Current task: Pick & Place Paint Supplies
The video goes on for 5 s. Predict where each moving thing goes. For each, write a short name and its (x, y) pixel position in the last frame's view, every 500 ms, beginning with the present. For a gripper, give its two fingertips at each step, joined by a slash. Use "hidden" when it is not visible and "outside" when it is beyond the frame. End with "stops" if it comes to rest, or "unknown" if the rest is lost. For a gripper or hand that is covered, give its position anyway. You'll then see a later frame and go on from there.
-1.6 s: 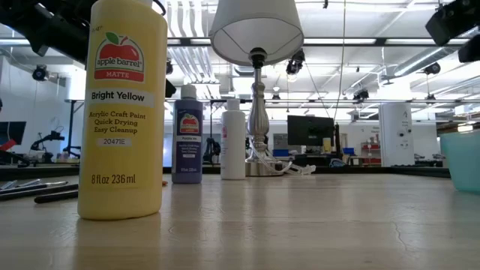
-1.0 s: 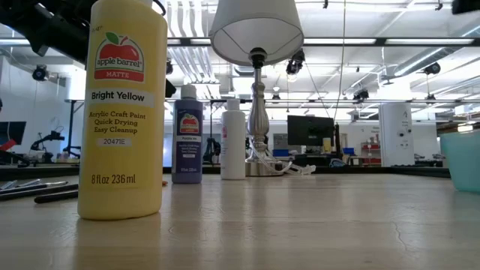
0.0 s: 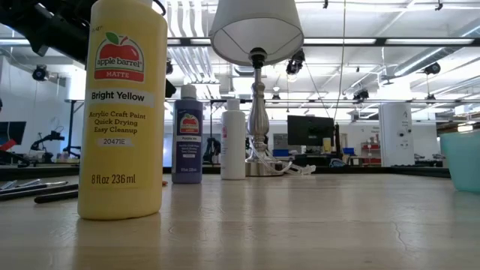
left gripper: (175, 92)/(168, 96) (180, 76)/(174, 80) (186, 60)/(180, 64) (188, 61)/(181, 64) (186, 87)/(176, 91) (182, 108)/(169, 111) (178, 117)/(157, 118) (175, 122)/(148, 121) (174, 122)/(146, 121) stops
right gripper: outside outside outside (324, 20)/(327, 22) (325, 29)/(329, 30) (328, 45)/(331, 47) (329, 60)/(333, 61) (324, 65)/(329, 66) (322, 66)/(327, 67) stops

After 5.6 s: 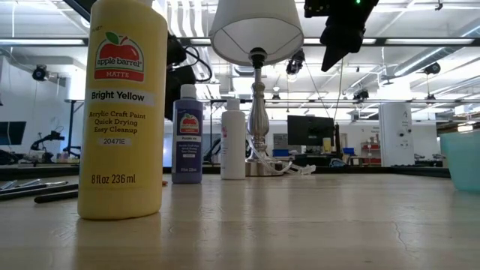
small purple paint bottle: hidden hidden hidden hidden hidden hidden (181, 50) (210, 38) (239, 26) (268, 14) (293, 10)
left gripper: (171, 121)/(143, 121) (167, 125)/(148, 124) (164, 125)/(152, 125) (163, 125)/(153, 125) (169, 100)/(158, 101) (176, 68)/(164, 70) (182, 37)/(169, 40) (212, 25)/(197, 29) (241, 14)/(225, 19) (270, 2)/(253, 9) (293, 0)/(277, 5)
right gripper: (321, 70)/(325, 72) (321, 70)/(325, 73) (321, 70)/(325, 73) (321, 71)/(325, 73) (320, 71)/(325, 73) (320, 72)/(324, 74) (319, 72)/(323, 74) (307, 52)/(311, 55) (295, 32)/(299, 36) (283, 12)/(287, 17) (285, 5)/(290, 13)

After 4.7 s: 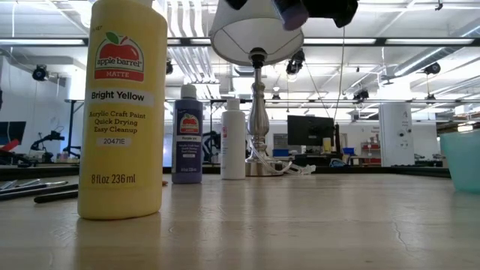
small purple paint bottle: (289, 9) (295, 11) (301, 7) hidden hidden hidden hidden hidden hidden hidden hidden
left gripper: (289, 0)/(273, 5) (295, 0)/(279, 5) (299, 0)/(284, 0) outside outside outside outside outside outside outside outside
right gripper: (285, 8)/(289, 15) (285, 4)/(291, 11) (289, 0)/(295, 5) outside outside outside outside outside outside outside outside

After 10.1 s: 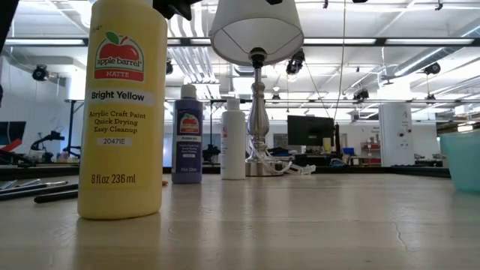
small purple paint bottle: hidden hidden (258, 13) (259, 19) (260, 18) (257, 21) (254, 23) (252, 25) (254, 24) (254, 24) (272, 37)
left gripper: outside outside (267, 22)/(247, 9) (257, 36)/(240, 18) (258, 35)/(241, 17) (254, 38)/(238, 20) (249, 41)/(234, 22) (247, 43)/(232, 24) (249, 41)/(234, 23) (250, 41)/(235, 22) (259, 26)/(244, 13)
right gripper: outside outside outside outside outside (285, 0)/(295, 7) (281, 0)/(291, 10) (279, 1)/(289, 12) (281, 1)/(291, 11) (282, 1)/(292, 11) (295, 11)/(304, 20)

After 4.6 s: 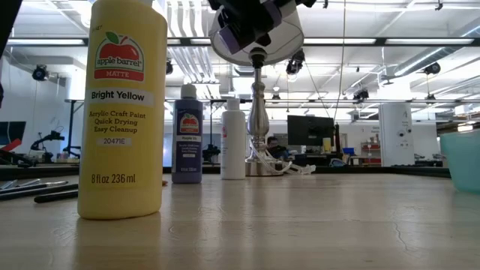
small purple paint bottle: (254, 24) (276, 40) (324, 45) (413, 35) (466, 38) hidden hidden hidden hidden hidden hidden
left gripper: (250, 41)/(235, 22) (261, 22)/(246, 11) (264, 10)/(251, 4) (254, 7)/(245, 3) (248, 1)/(239, 1) (247, 0)/(239, 0) (247, 1)/(239, 0) stops
right gripper: (282, 1)/(292, 11) (298, 13)/(307, 22) (307, 21)/(317, 29) outside outside outside outside outside outside outside outside

